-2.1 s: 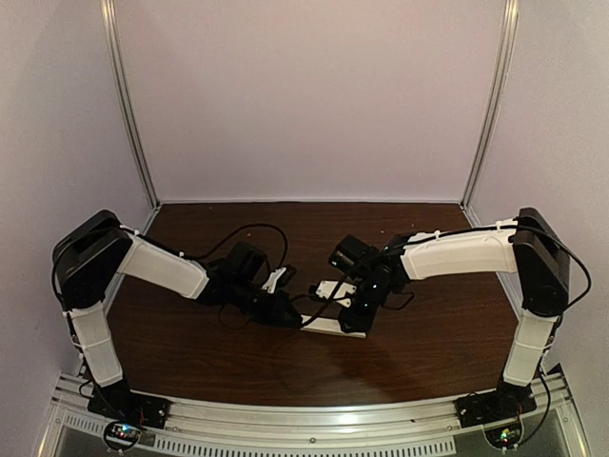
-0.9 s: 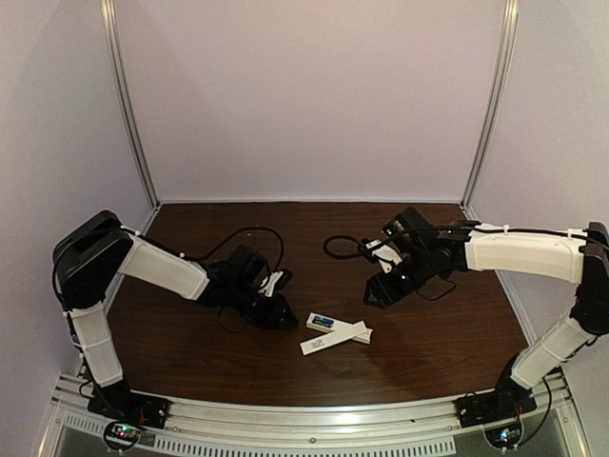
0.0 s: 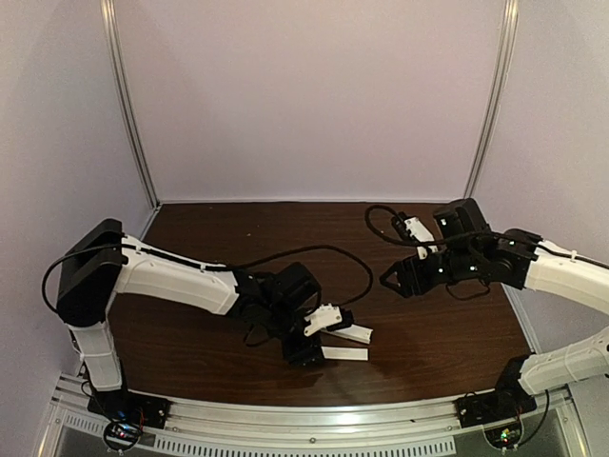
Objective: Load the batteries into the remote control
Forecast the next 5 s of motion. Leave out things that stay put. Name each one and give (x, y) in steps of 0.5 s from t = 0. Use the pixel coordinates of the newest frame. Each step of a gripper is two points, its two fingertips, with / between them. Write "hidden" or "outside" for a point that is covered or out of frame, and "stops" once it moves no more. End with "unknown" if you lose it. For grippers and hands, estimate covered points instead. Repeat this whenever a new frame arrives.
white battery cover: (333, 352) (333, 352) (333, 352) (333, 352) (334, 353) (332, 337) (327, 280) (317, 253) (315, 247) (308, 241) (263, 225)
left gripper: (322, 360)/(306, 365) (295, 326)/(287, 331) (264, 288)/(260, 292) (254, 279)/(252, 283) (254, 279)/(252, 283) (248, 268)/(246, 272) (249, 262)/(246, 264) (300, 283)/(291, 282) (321, 266)/(317, 268) (312, 261)/(309, 263) (268, 244)/(265, 244)
right gripper: (381, 282)/(380, 277) (362, 305)/(361, 302) (324, 348)/(327, 339) (308, 363)/(314, 351) (307, 360)/(313, 347) (307, 336)/(312, 325) (307, 263)/(310, 255) (305, 229)/(308, 225) (307, 221)/(310, 217) (313, 225)/(317, 221) (326, 301)/(334, 291)

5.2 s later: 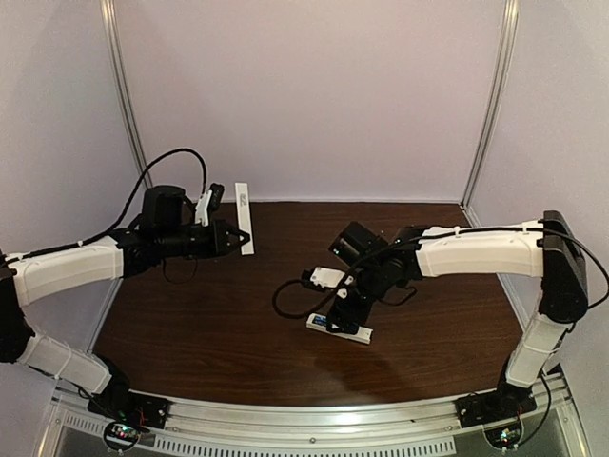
white remote control: (339, 328) (338, 330) (332, 338) (326, 344) stops
white battery cover: (245, 219) (243, 221) (244, 226) (257, 244) (289, 286) (303, 305) (312, 277) (323, 241) (321, 224) (314, 226) (309, 227)
left gripper: (250, 237)/(247, 237) (248, 239)/(245, 240) (248, 244)/(246, 245) (258, 261)/(256, 263) (280, 306)/(276, 308) (291, 324)/(287, 327) (282, 300)/(279, 297) (270, 269)/(267, 258) (266, 251)/(265, 243) (267, 243)/(265, 235) (269, 237)/(268, 233)
right gripper: (331, 331)/(341, 319) (337, 342)/(343, 324) (331, 347)/(335, 330) (326, 344)/(330, 326) (327, 260)/(339, 243) (320, 283)/(328, 271) (333, 262)/(338, 257) (350, 233)/(353, 231) (352, 220)/(354, 217) (346, 222)/(348, 219) (343, 224)/(345, 220)

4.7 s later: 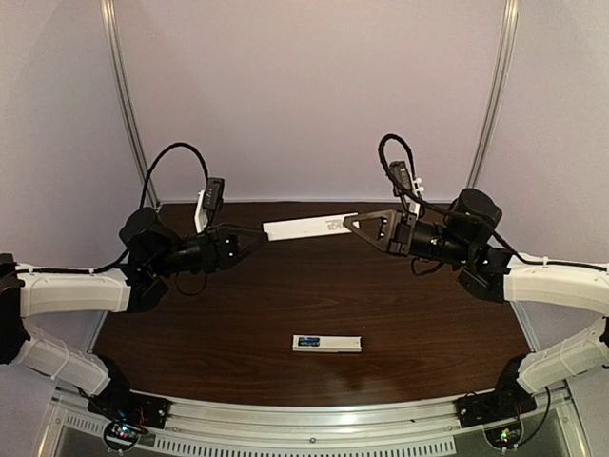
white battery cover: (310, 227) (308, 242) (306, 286) (308, 311) (313, 330) (321, 337) (322, 339) (324, 341) stops
left gripper: (267, 239)/(265, 231) (269, 249)/(268, 247) (270, 286)/(268, 288) (280, 309)/(278, 312) (288, 327)/(286, 330) (292, 333)/(290, 336) (293, 335)/(292, 339) (296, 337)/(293, 340) (297, 337)/(294, 341) (296, 335)/(293, 341) (293, 330)/(291, 337)
right gripper: (344, 223)/(345, 220) (346, 228)/(352, 220) (351, 246)/(370, 226) (348, 312)/(358, 294) (344, 354)/(347, 336) (339, 356)/(341, 336) (337, 356)/(340, 337) stops

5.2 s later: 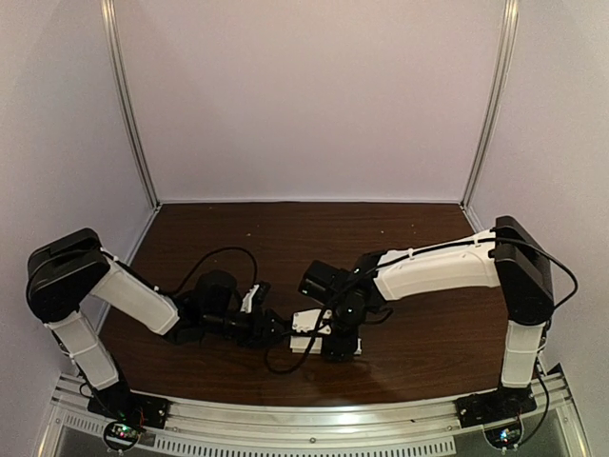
left gripper: (292, 327)/(289, 333) (290, 313)/(288, 316) (280, 308)/(278, 311) (286, 326)/(284, 330) (293, 340)/(291, 344) (295, 341)/(292, 345) (296, 339)/(293, 344) (296, 338)/(293, 343) stops
right gripper: (332, 360)/(337, 335) (361, 318)/(330, 302) (362, 317)/(356, 310) (359, 332)/(358, 327) (352, 343)/(352, 338) (352, 345)/(352, 341) (352, 346)/(352, 342) (353, 344)/(353, 339) stops

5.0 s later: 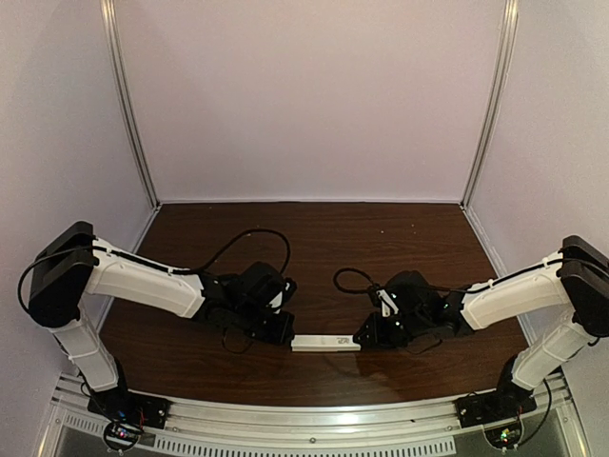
white remote control: (325, 344) (325, 344) (327, 342) (327, 342) (327, 342) (324, 345) (320, 349) (318, 350) (317, 350) stops
white battery cover: (325, 341) (325, 341) (327, 341) (327, 340) (327, 340) (323, 343) (320, 347) (317, 348) (316, 348) stops
left gripper: (295, 334)/(291, 341) (295, 334)/(291, 341) (297, 333)/(293, 340) (299, 333)/(295, 339) (300, 333)/(296, 339) (304, 343)/(299, 350) (303, 348)/(300, 354) (294, 349)/(292, 355) (288, 349)/(286, 355) (289, 347)/(288, 353) (287, 344)/(284, 350)
right gripper: (353, 341)/(353, 337) (353, 341)/(353, 337) (353, 341)/(353, 336) (352, 342)/(352, 337) (352, 341)/(352, 336) (349, 339)/(348, 334) (342, 347)/(342, 343) stops

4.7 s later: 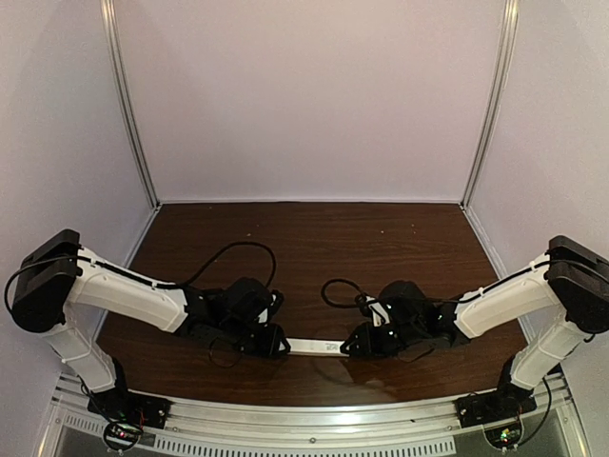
left gripper: (290, 347)/(288, 352) (284, 342)/(282, 349) (282, 341)/(279, 348) (283, 340)/(279, 346) (284, 338)/(280, 345) (289, 330)/(286, 336) (302, 323)/(299, 328) (324, 334)/(316, 338) (337, 352)/(326, 355) stops
right gripper: (341, 351)/(341, 347) (339, 351)/(339, 347) (338, 351)/(338, 348) (339, 351)/(339, 347) (340, 351)/(340, 347) (341, 349)/(341, 344) (350, 329)/(350, 325) (377, 297)/(377, 293) (401, 290)/(401, 286) (405, 288)/(405, 285) (406, 289)/(406, 286)

